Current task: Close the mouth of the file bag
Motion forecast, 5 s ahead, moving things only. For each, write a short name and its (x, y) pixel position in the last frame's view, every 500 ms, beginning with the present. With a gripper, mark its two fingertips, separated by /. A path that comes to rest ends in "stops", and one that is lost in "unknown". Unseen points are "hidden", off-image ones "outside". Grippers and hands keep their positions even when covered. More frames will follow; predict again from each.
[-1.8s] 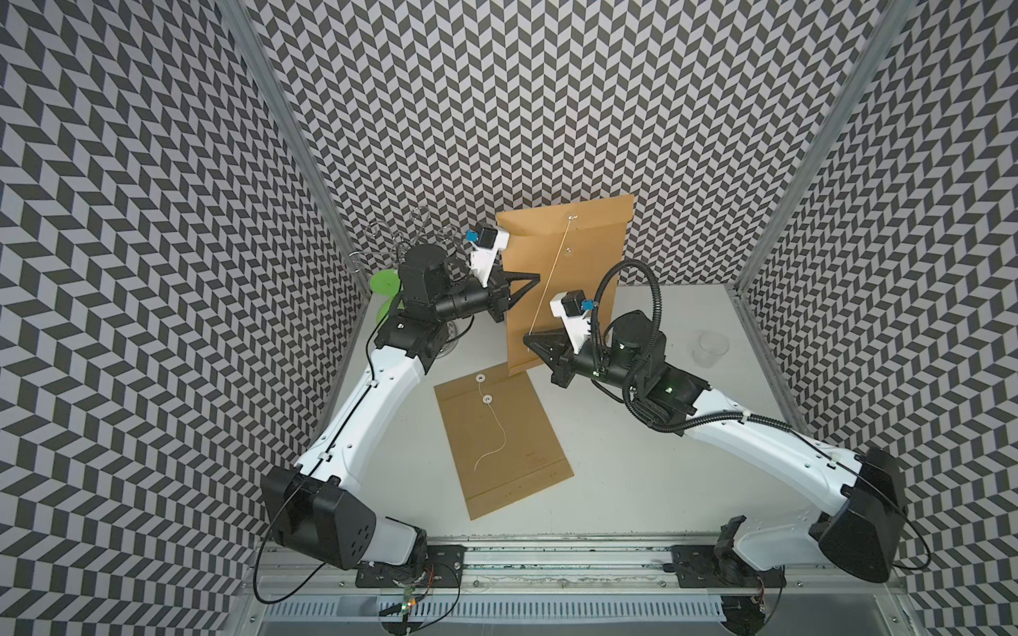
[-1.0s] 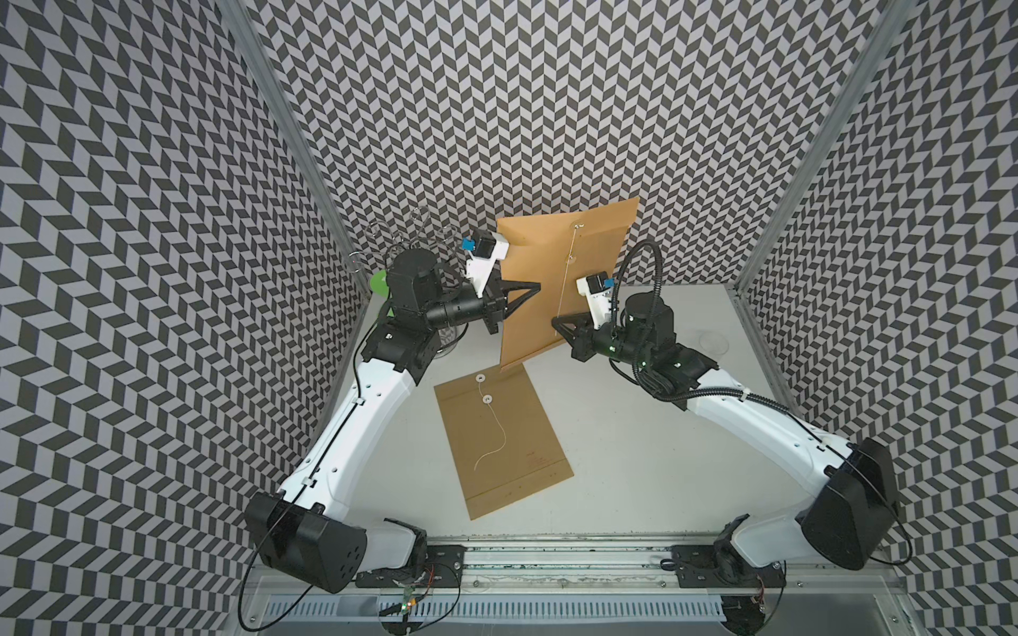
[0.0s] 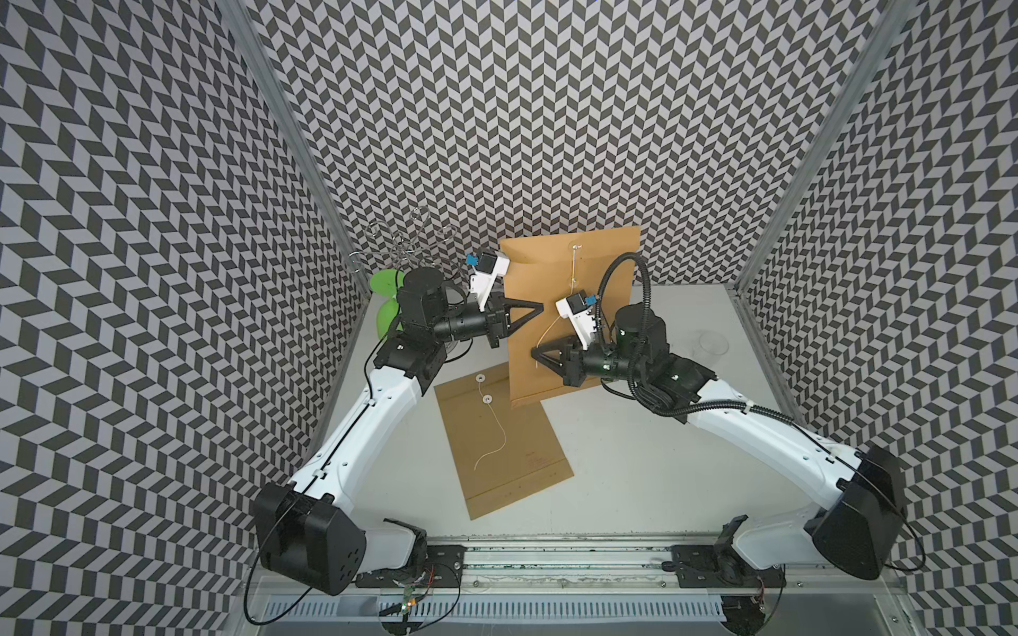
brown paper file bag with string: (569, 313) (567, 313) (565, 313) (556, 307) (561, 310) (560, 314) (559, 319) (557, 321) (556, 323) (557, 326) (558, 339)
robot's left gripper: (542, 306)/(542, 307) (544, 311)/(545, 312) (543, 313)/(544, 314) (543, 317)/(543, 318) (539, 312)/(540, 313) (537, 312)/(538, 313) (535, 313)/(536, 314) (535, 313)/(536, 314) (534, 314)/(535, 315) (537, 318)/(538, 319) (542, 329)/(543, 330)
robot's right gripper: (531, 354)/(531, 354) (517, 372)/(518, 371) (535, 365)/(535, 364) (549, 357)/(550, 357) (571, 343)/(572, 343) (598, 316)/(599, 316) (612, 282)/(613, 281) (611, 267)/(613, 267) (608, 258)/(609, 258) (601, 251)/(603, 251) (581, 251)/(582, 251)

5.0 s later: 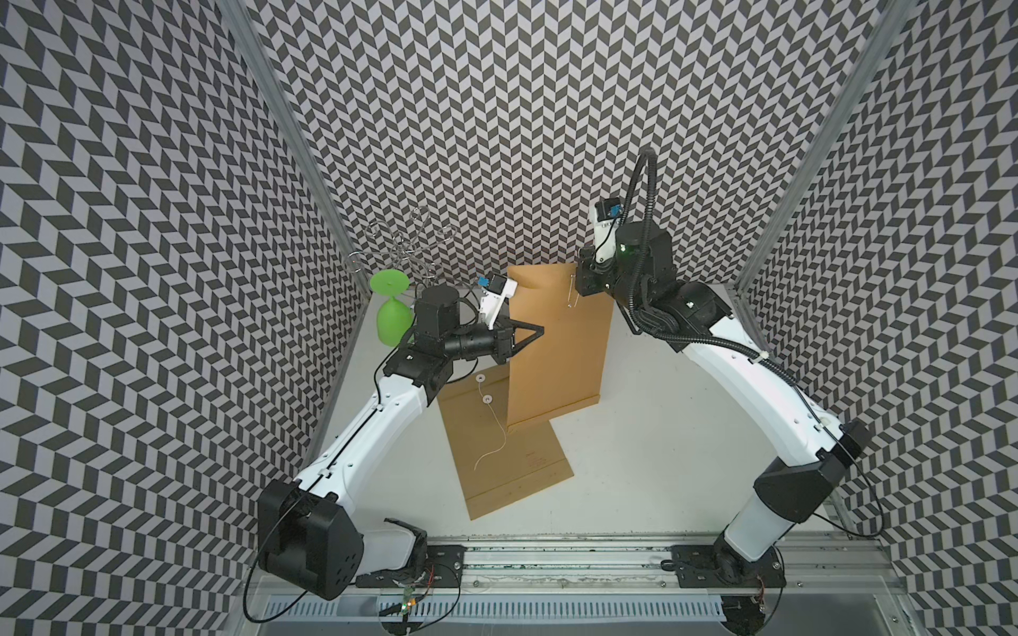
brown paper file bag with string: (558, 340) (560, 348) (562, 353) (563, 359) (560, 355) (555, 342) (551, 326) (547, 310) (547, 308) (552, 334) (555, 345)
robot's left gripper: (542, 330)/(543, 330) (542, 331)/(543, 332) (543, 338)/(544, 338) (547, 342)/(547, 342) (546, 339)/(547, 339) (532, 315)/(533, 315) (529, 303)/(529, 303) (530, 297)/(530, 297) (533, 300)/(534, 300) (534, 319)/(535, 319) (537, 330)/(538, 330)
robot's right gripper: (579, 252)/(581, 252) (594, 253)/(595, 253) (595, 252)/(596, 252) (564, 260)/(565, 259) (533, 286)/(534, 285) (532, 313)/(534, 313) (535, 338)/(536, 337) (547, 334)/(548, 333) (574, 316)/(575, 316) (594, 288)/(595, 288) (595, 274)/(596, 274)

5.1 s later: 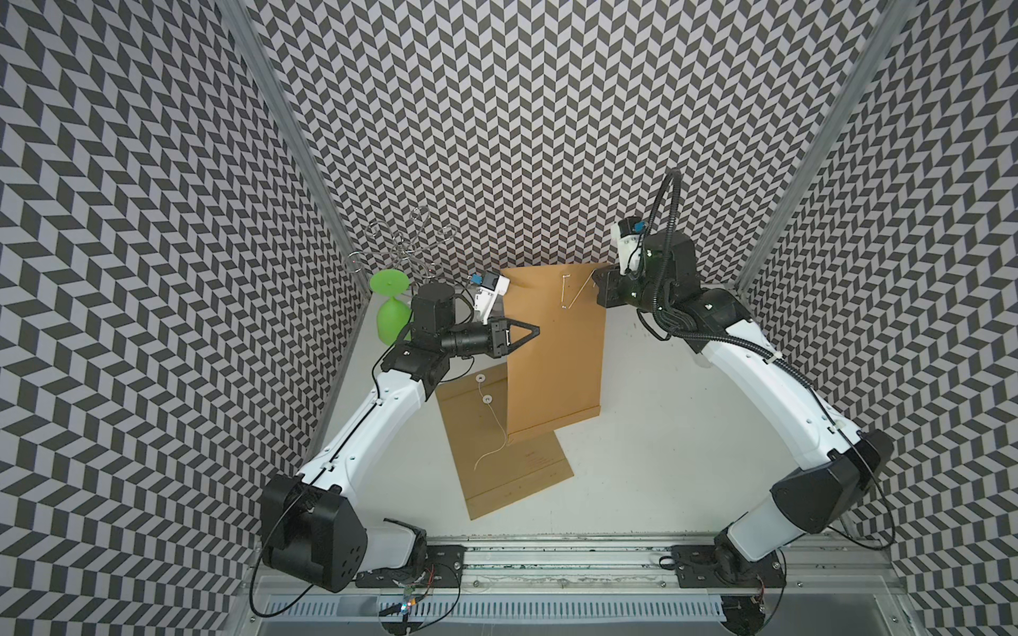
brown paper file bag with string: (555, 347) (557, 351) (558, 355) (558, 356) (551, 343) (538, 326) (539, 321) (541, 323) (547, 330) stops
robot's left gripper: (538, 331)/(539, 331) (541, 335)/(542, 335) (541, 336)/(542, 336) (541, 336)/(542, 336) (532, 322)/(533, 322) (527, 309)/(528, 309) (528, 308)/(529, 308) (529, 309)/(529, 309) stops
robot's right gripper: (594, 273)/(595, 273) (592, 273)/(593, 273) (573, 268)/(574, 268) (544, 281)/(546, 281) (530, 303)/(531, 303) (537, 323)/(539, 323) (547, 328)/(548, 327) (570, 303)/(571, 303) (579, 274)/(581, 273) (569, 266)/(570, 265) (574, 276)/(575, 276)

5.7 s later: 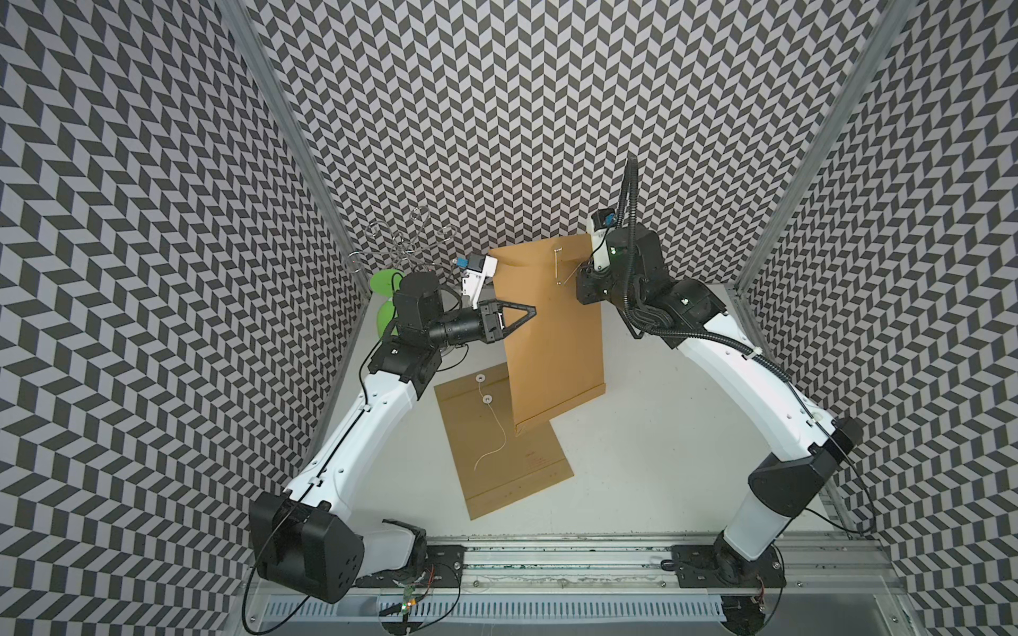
robot's right gripper: (584, 265)/(586, 264) (570, 284)/(571, 283) (566, 278)/(567, 278) (581, 261)/(582, 261) (576, 289)/(578, 289) (590, 271)/(592, 271) (584, 268)/(586, 268) (597, 255)/(599, 255) (585, 253)/(586, 252) (586, 255)/(587, 254) (587, 265)/(589, 264)

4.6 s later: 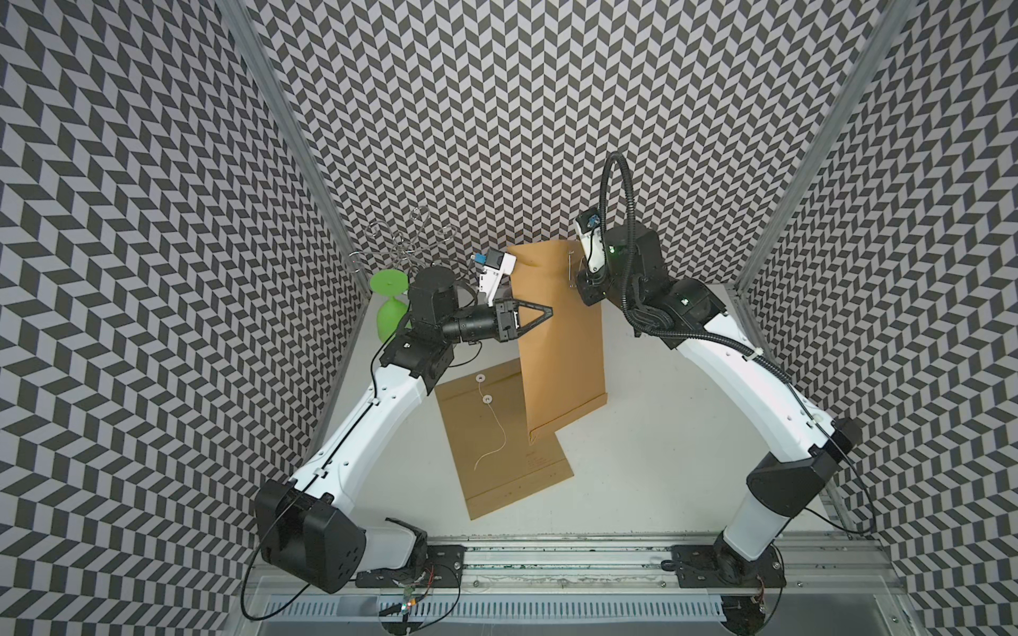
robot's left gripper: (551, 312)/(552, 312) (549, 319)/(549, 319) (549, 320)/(550, 320) (551, 315)/(552, 315) (548, 308)/(548, 309) (548, 307)/(549, 307) (554, 317)/(555, 318) (554, 322)/(555, 323) (552, 321)/(552, 321) (554, 320)/(554, 320) (553, 336)/(554, 336)
robot's right gripper: (586, 259)/(588, 258) (588, 264)/(590, 264) (591, 265)/(592, 264) (594, 267)/(595, 266) (590, 276)/(591, 275) (602, 273)/(603, 273) (602, 268)/(603, 268) (594, 271)/(595, 271) (591, 276)/(592, 276) (600, 265)/(602, 265) (592, 294)/(593, 294)

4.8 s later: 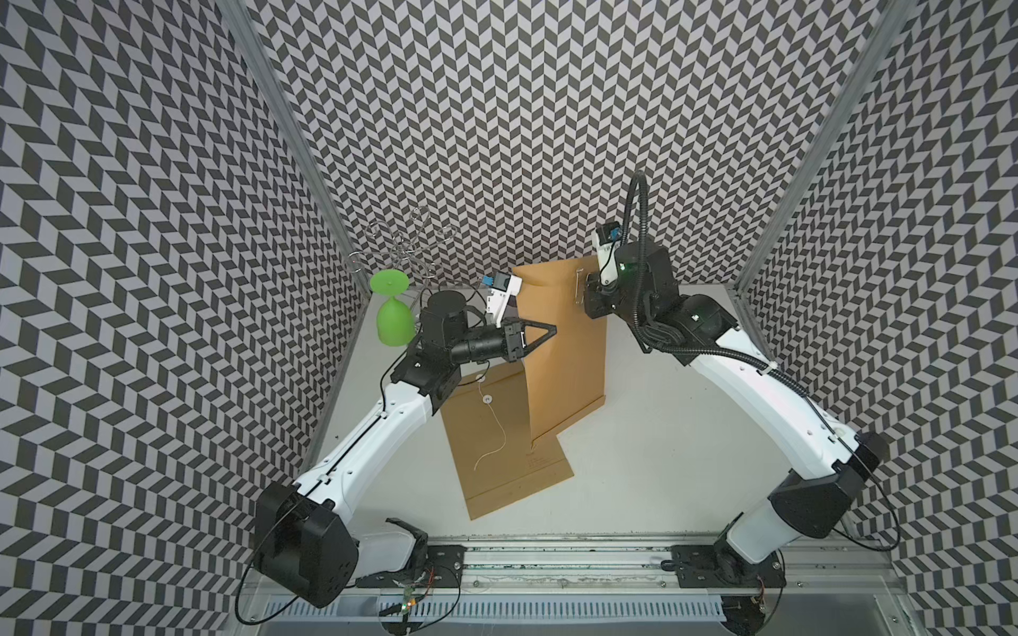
brown paper file bag with string: (565, 343) (560, 348) (555, 353) (561, 360) (573, 364) (565, 358) (560, 350) (559, 345) (559, 339) stops
robot's right gripper: (591, 276)/(592, 276) (595, 296)/(597, 295) (588, 290)/(590, 290) (580, 295)/(581, 295) (575, 297)/(576, 297) (594, 302)/(595, 302) (590, 288)/(591, 288) (585, 297)/(586, 297) (587, 317)/(588, 317) (579, 331)/(580, 331) (583, 300)/(585, 300)

